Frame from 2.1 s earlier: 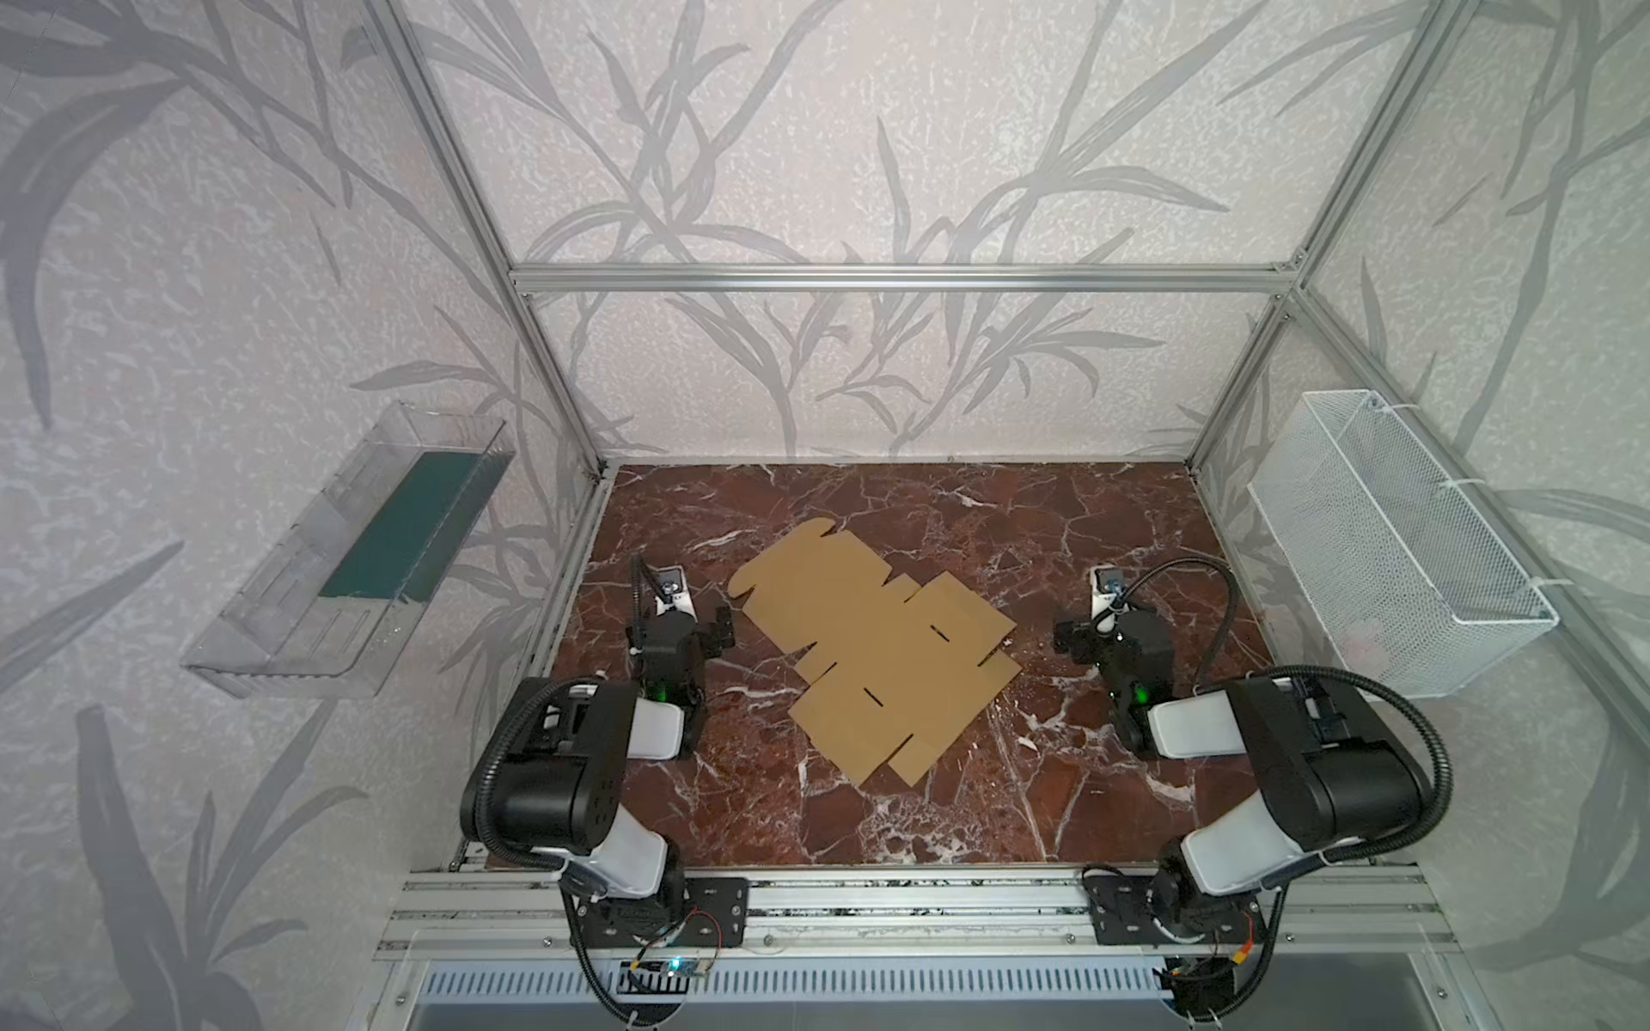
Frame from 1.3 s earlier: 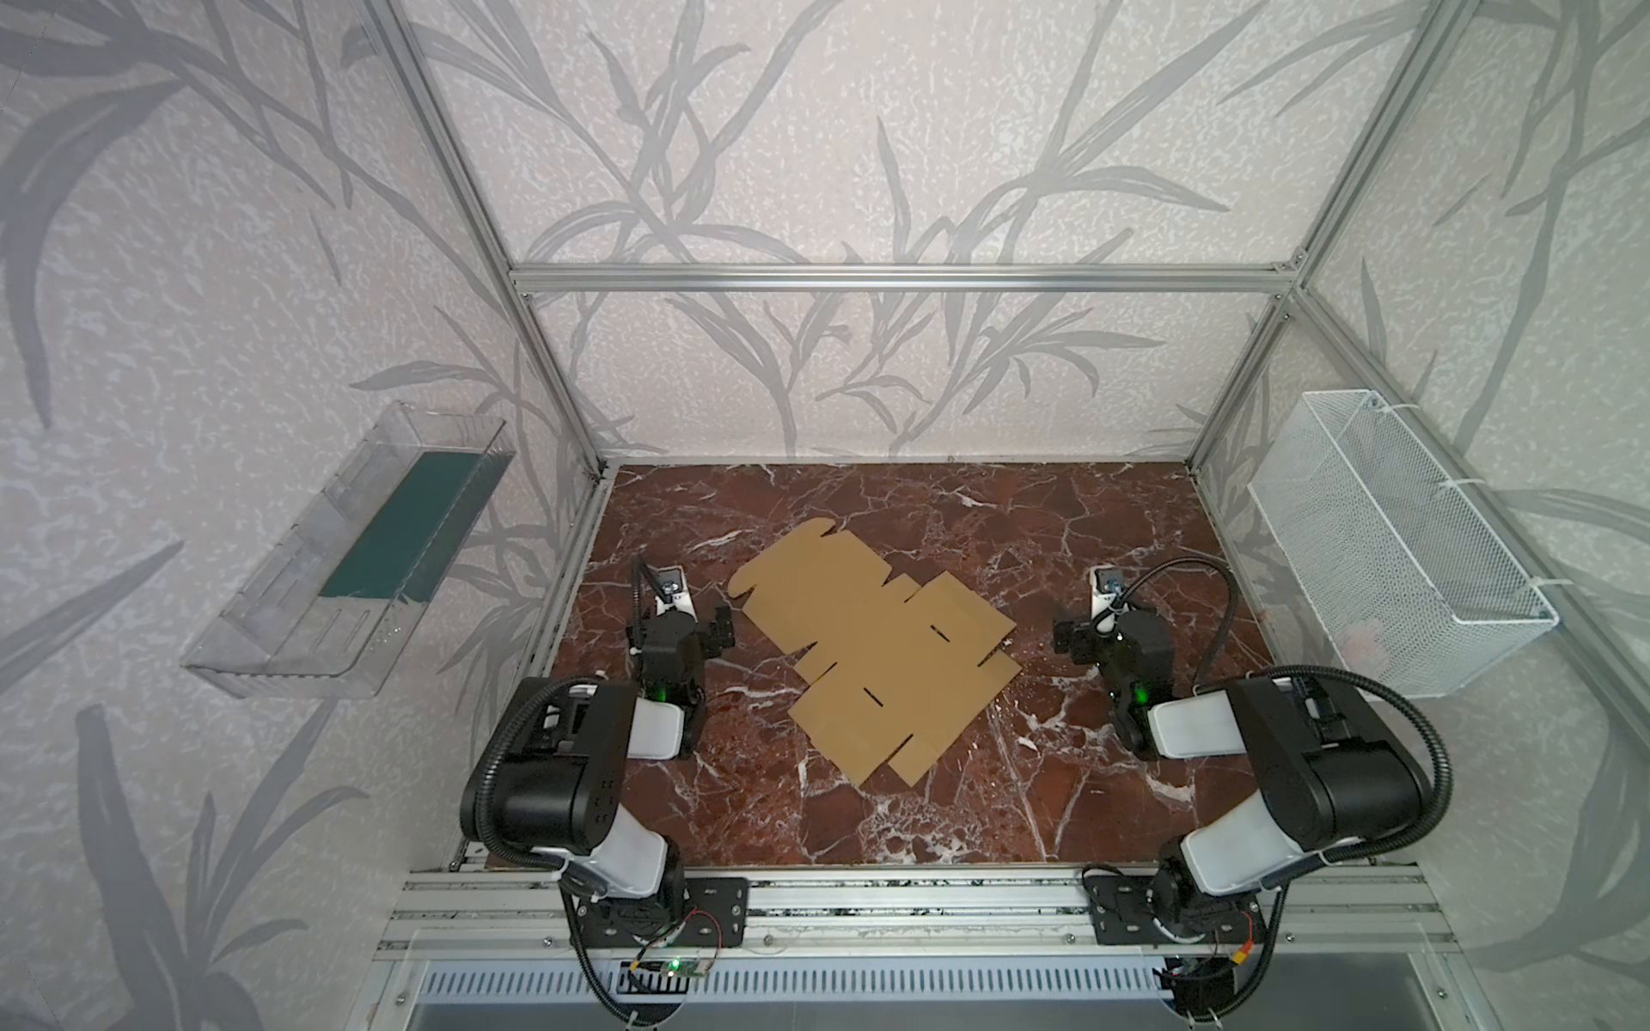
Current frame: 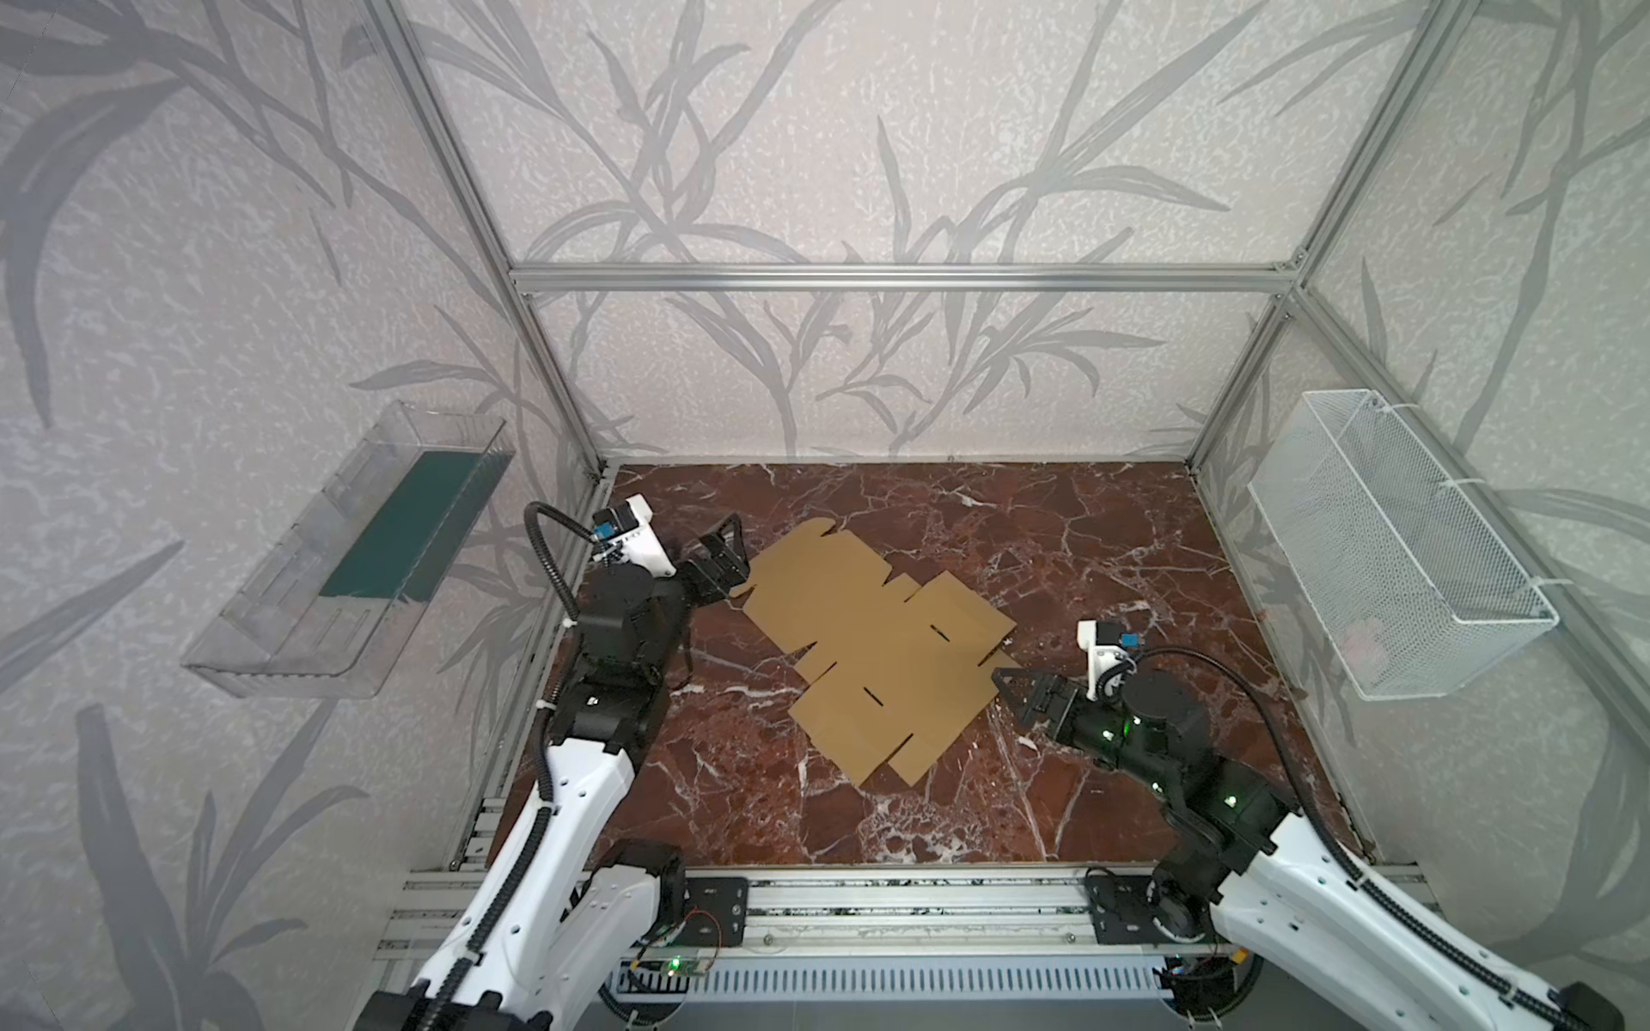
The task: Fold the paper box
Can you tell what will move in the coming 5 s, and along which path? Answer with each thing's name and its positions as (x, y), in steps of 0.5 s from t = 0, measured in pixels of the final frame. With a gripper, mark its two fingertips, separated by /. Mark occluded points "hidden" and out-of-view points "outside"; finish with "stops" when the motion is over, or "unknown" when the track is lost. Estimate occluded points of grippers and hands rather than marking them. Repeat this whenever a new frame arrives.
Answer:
brown cardboard box blank: (871, 647) (871, 647) (870, 646) (863, 639) (852, 633) (880, 609) (926, 581) (899, 609) (882, 640) (909, 650) (930, 661)
robot's left gripper: (677, 540)/(733, 517) (681, 588)/(742, 562) (676, 594)/(738, 568) (678, 595)/(740, 570) (680, 595)/(742, 571) (681, 595)/(742, 571) (671, 592)/(733, 570) (654, 596)/(718, 576) (644, 616)/(709, 593) (617, 644)/(680, 604) (631, 662)/(688, 617)
robot's right gripper: (996, 673)/(1031, 689) (971, 730)/(1003, 750) (966, 713)/(990, 729) (948, 694)/(964, 705) (939, 688)/(945, 691) (955, 671)/(956, 671) (1016, 634)/(1018, 633) (961, 690)/(963, 687) (906, 755)/(907, 753) (921, 773)/(922, 771) (936, 775)/(953, 756)

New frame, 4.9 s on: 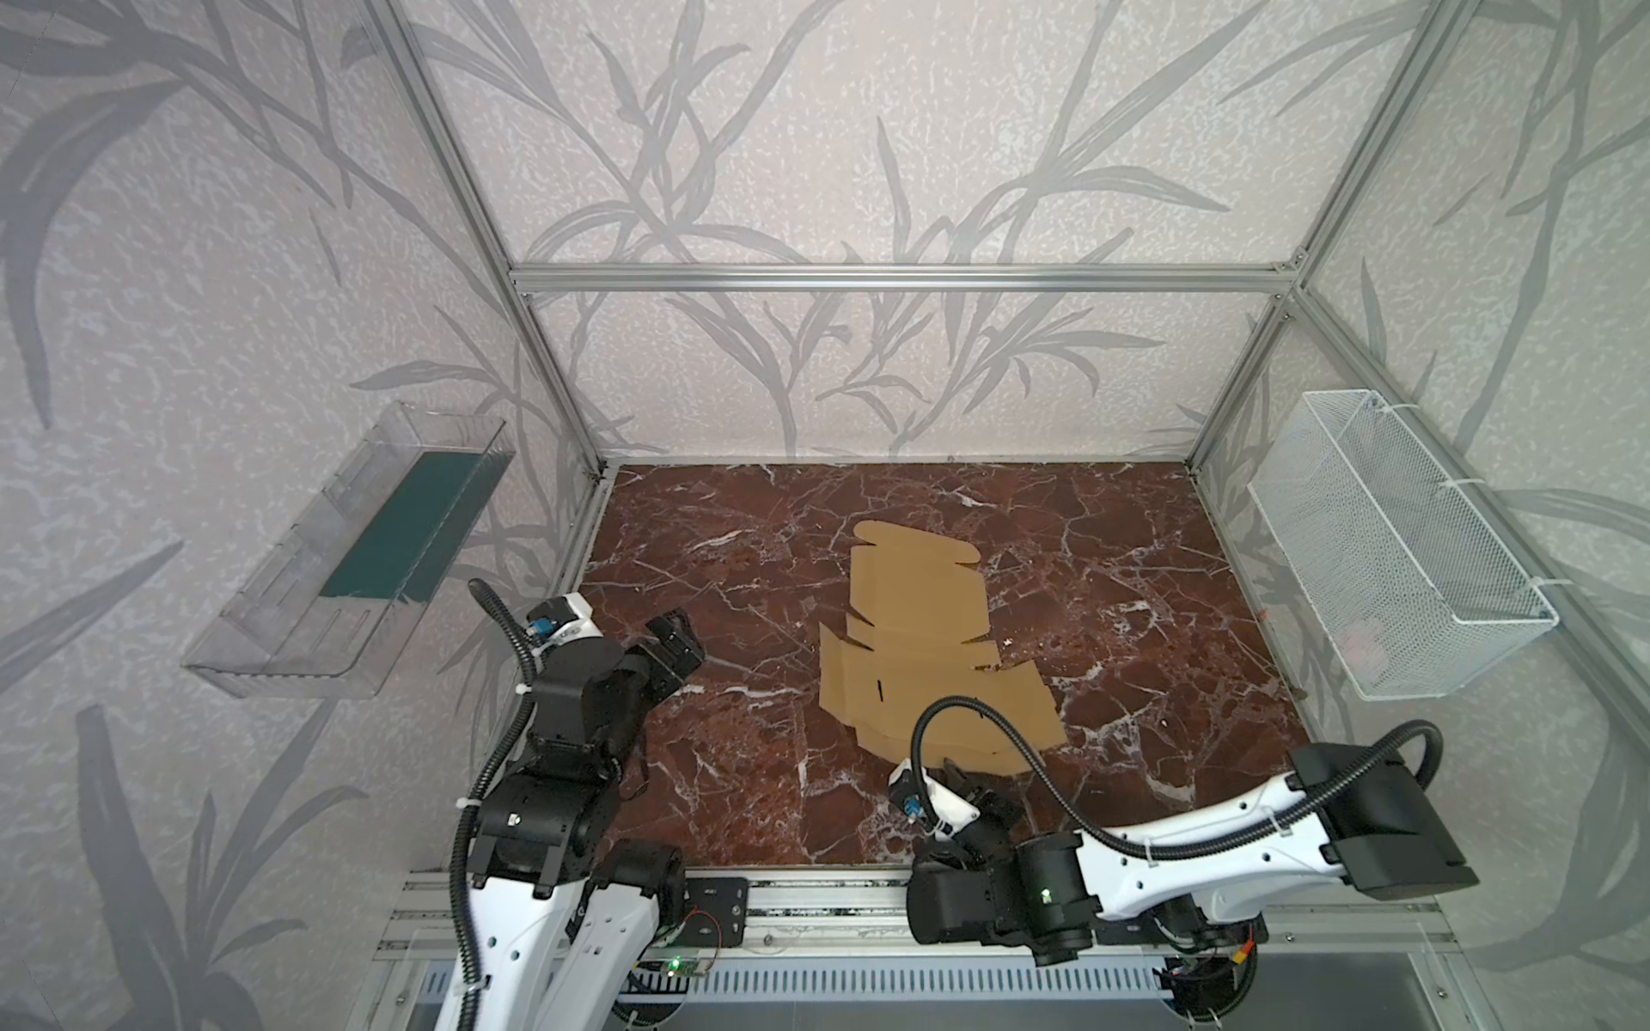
brown cardboard box blank: (931, 657) (928, 673) (928, 673) (928, 673) (928, 673) (928, 673) (928, 673) (928, 673) (926, 674) (915, 677) (901, 682)
robot's left gripper: (622, 657)/(681, 612) (691, 687)/(744, 647) (749, 713)/(802, 689) (784, 719)/(829, 702) (783, 712)/(827, 696) (785, 721)/(829, 706) (795, 719)/(834, 706) (813, 707)/(839, 697) (823, 700)/(837, 694) (813, 715)/(814, 715) (817, 736)/(818, 736)
robot's right gripper: (940, 768)/(948, 759) (938, 781)/(979, 747) (978, 779)/(1021, 761) (983, 798)/(1023, 781) (948, 808)/(989, 789) (945, 806)/(983, 787) (947, 811)/(984, 792) (962, 807)/(997, 791) (965, 805)/(1000, 797) (961, 811)/(995, 812) (952, 800)/(981, 810)

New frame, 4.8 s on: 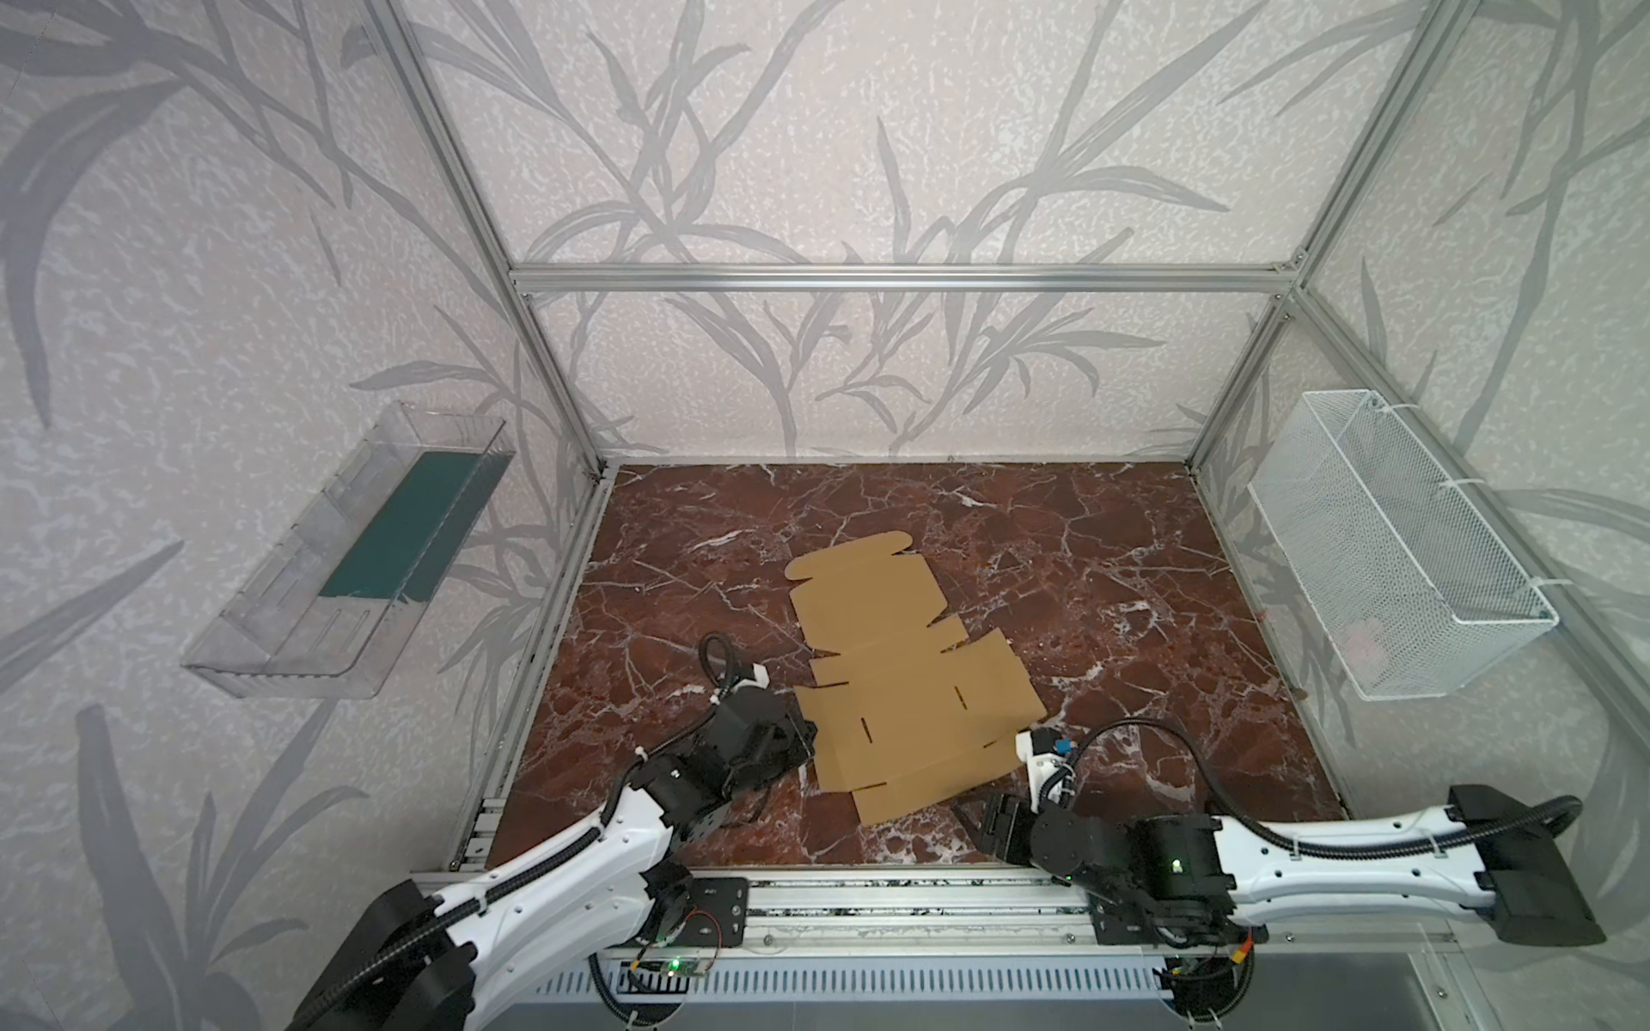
brown cardboard box blank: (902, 680) (899, 684) (895, 687) (895, 688) (897, 688) (908, 684) (925, 681) (897, 726) (881, 758) (879, 769) (879, 772)
robot's left gripper: (813, 728)/(814, 728) (810, 746)/(811, 746) (813, 751)/(814, 750) (818, 753)/(820, 752) (821, 754)/(822, 754) (803, 761)/(826, 746) (799, 622)/(871, 632) (848, 570)/(906, 625) (885, 602)/(919, 667) (895, 615)/(919, 673) (899, 627)/(911, 658)
robot's right gripper: (953, 803)/(984, 810) (968, 786)/(994, 801) (969, 787)/(994, 801) (963, 776)/(981, 787) (952, 778)/(962, 783) (978, 769)/(980, 770) (1006, 741)/(1008, 740) (1012, 773)/(1014, 772) (1007, 785)/(1009, 783) stops

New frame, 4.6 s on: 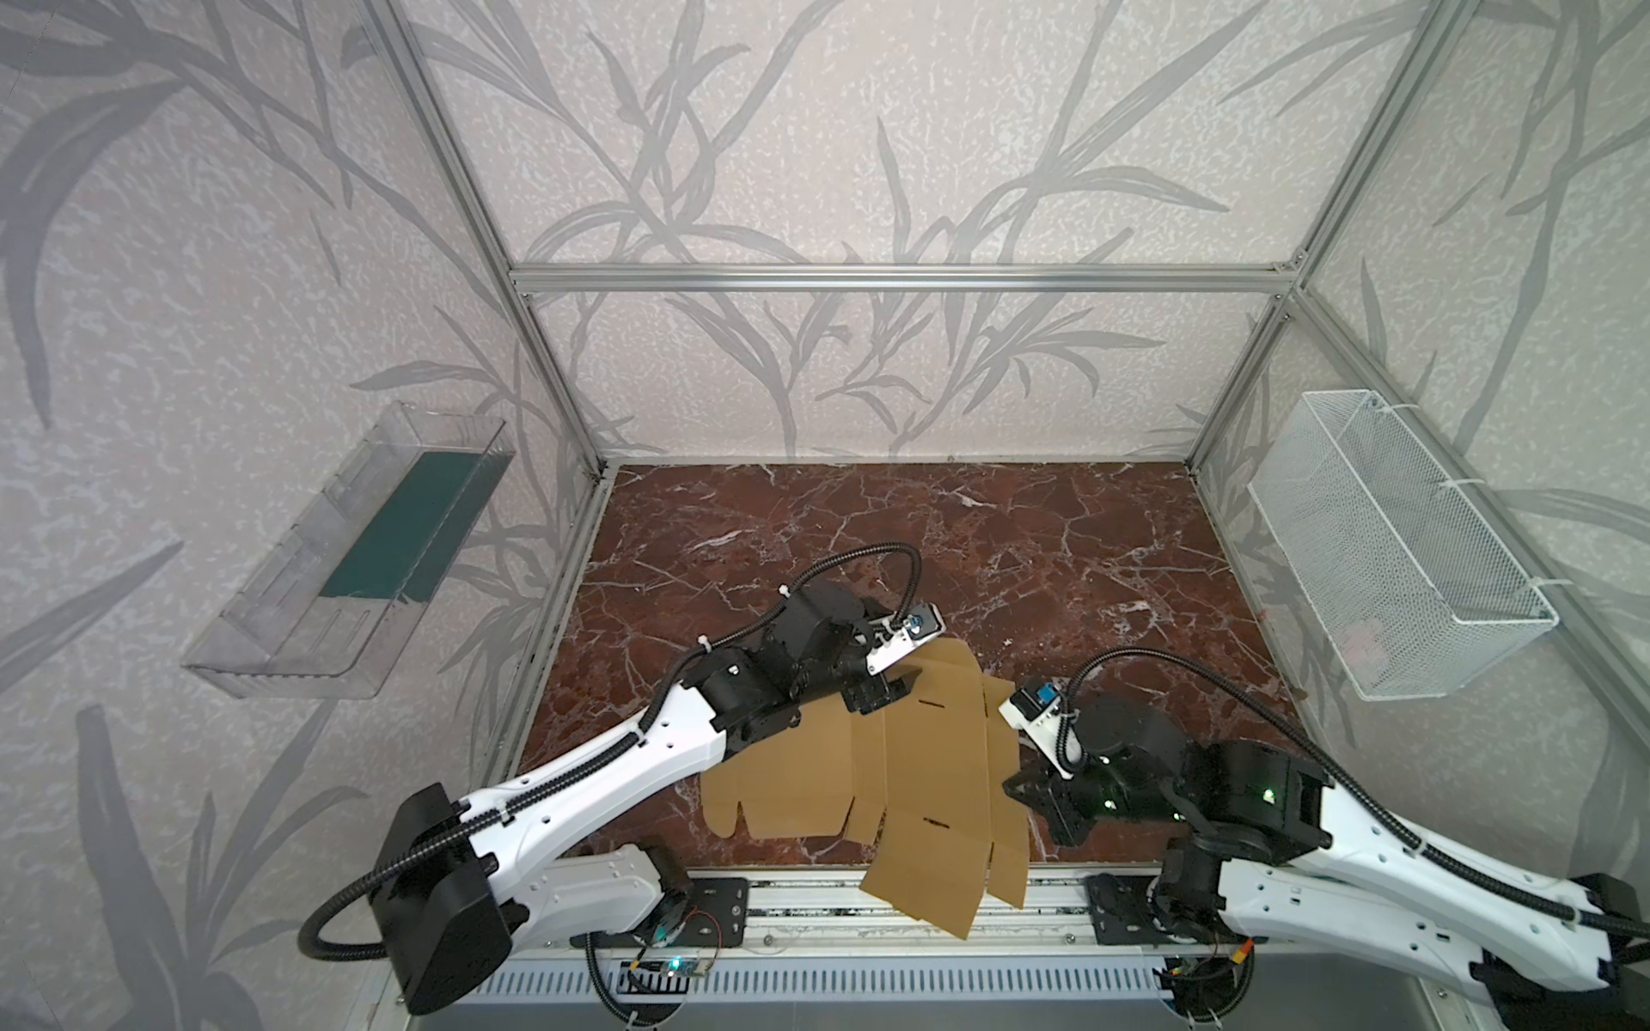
brown cardboard box blank: (879, 771) (879, 773) (879, 775) (879, 774) (879, 771) (888, 753) (930, 678) (972, 603) (968, 636) (965, 677) (969, 693)
robot's left gripper: (896, 618)/(918, 671) (898, 628)/(910, 655) (900, 633)/(907, 649) (901, 635)/(906, 648) (898, 639)/(901, 646) (890, 636)/(890, 637) (874, 600)/(875, 601) (859, 580)/(860, 581) (861, 639)/(862, 639) (864, 677)/(865, 677) (868, 692)/(869, 693)
robot's right gripper: (1005, 789)/(1007, 788) (1004, 793)/(1006, 791) (1006, 795)/(1007, 793) (1006, 796)/(1007, 794) (1005, 794)/(1007, 793) (1001, 799)/(1015, 782) (1023, 768)/(1058, 737) (1018, 701)/(1053, 688) (1011, 605)/(1046, 620) (978, 551)/(1012, 584) (965, 543)/(994, 580)

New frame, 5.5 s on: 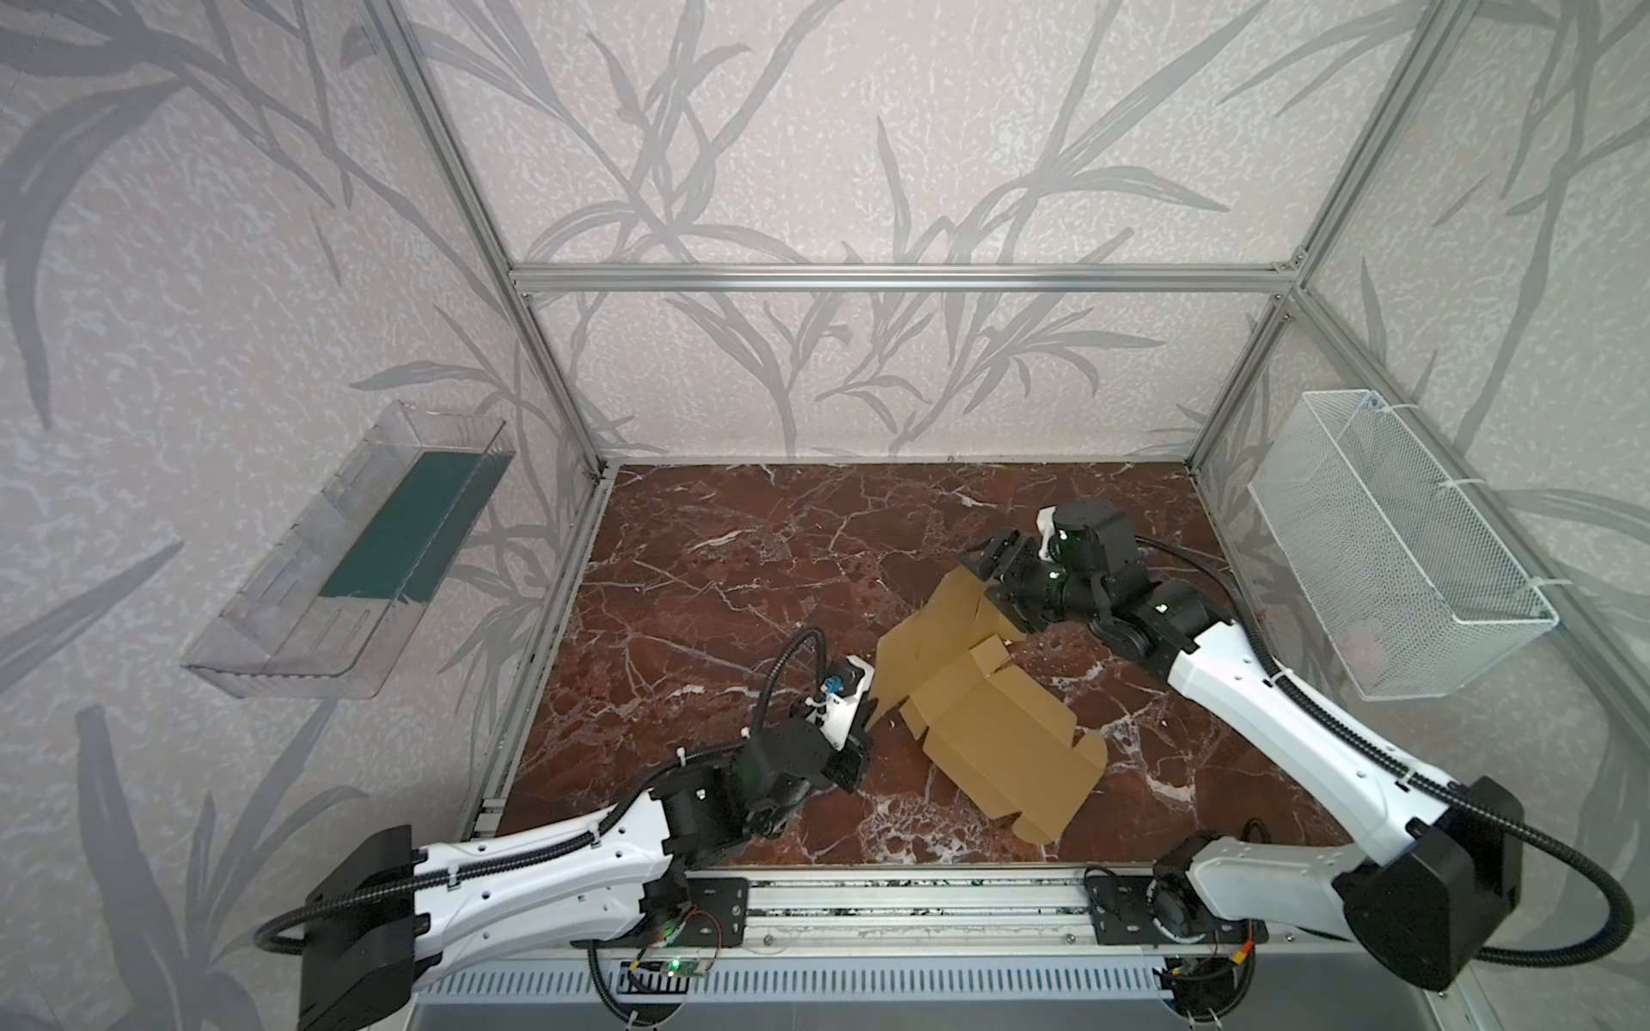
brown cardboard box blank: (982, 704) (986, 704) (990, 706) (990, 706) (993, 704) (1026, 680) (1034, 683) (1036, 683) (1039, 686) stops
robot's left gripper: (875, 702)/(876, 702) (878, 705)/(879, 706) (881, 708)/(882, 709) (882, 709)/(883, 710) (884, 710)/(885, 711) (855, 688)/(882, 709) (862, 696)/(889, 717) (882, 714)/(907, 738) (911, 711)/(935, 741) (938, 698)/(962, 729) (953, 697)/(978, 728)
robot's right gripper: (958, 552)/(985, 588) (961, 556)/(981, 585) (962, 562)/(976, 584) (970, 576)/(976, 587) (978, 581)/(979, 584) (994, 595)/(994, 597) (997, 615)/(999, 617) (1000, 616)/(1001, 618) (1004, 623)/(1005, 625) stops

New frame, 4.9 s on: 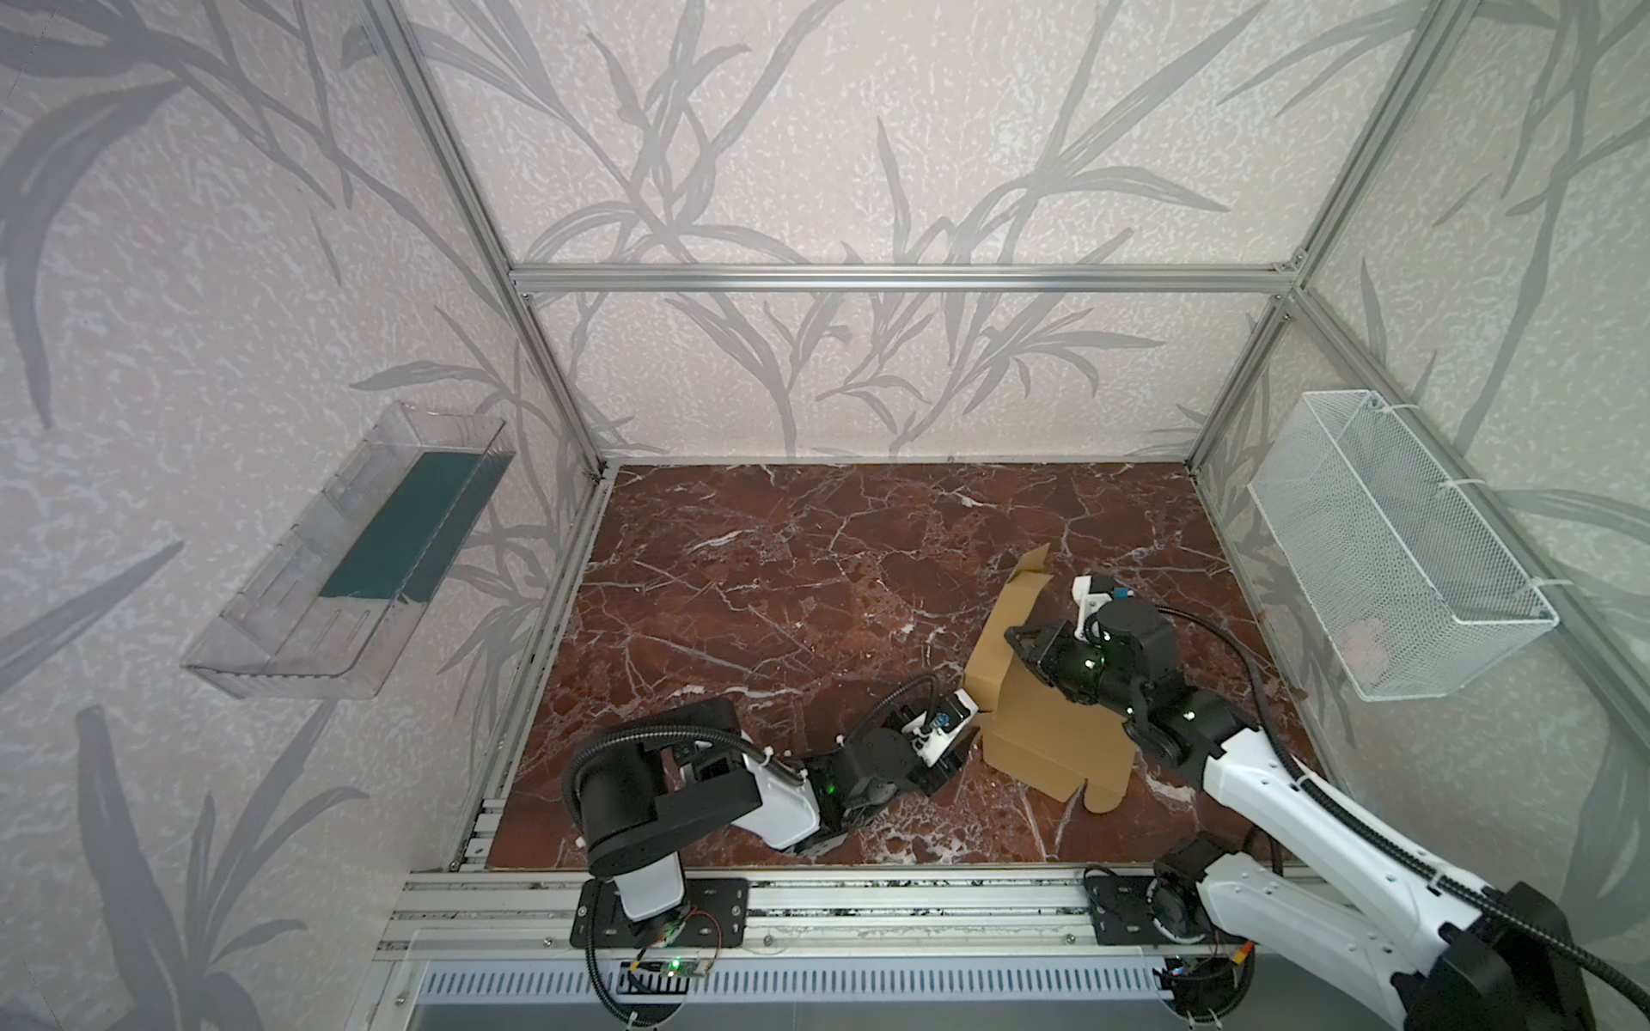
robot's left gripper: (950, 696)/(975, 726) (958, 703)/(986, 737) (967, 710)/(995, 744) (944, 709)/(974, 744) (892, 700)/(925, 735) (875, 707)/(908, 741) (900, 690)/(931, 722) (919, 689)/(948, 721) (921, 696)/(947, 728) (924, 702)/(944, 727) (938, 699)/(958, 721)

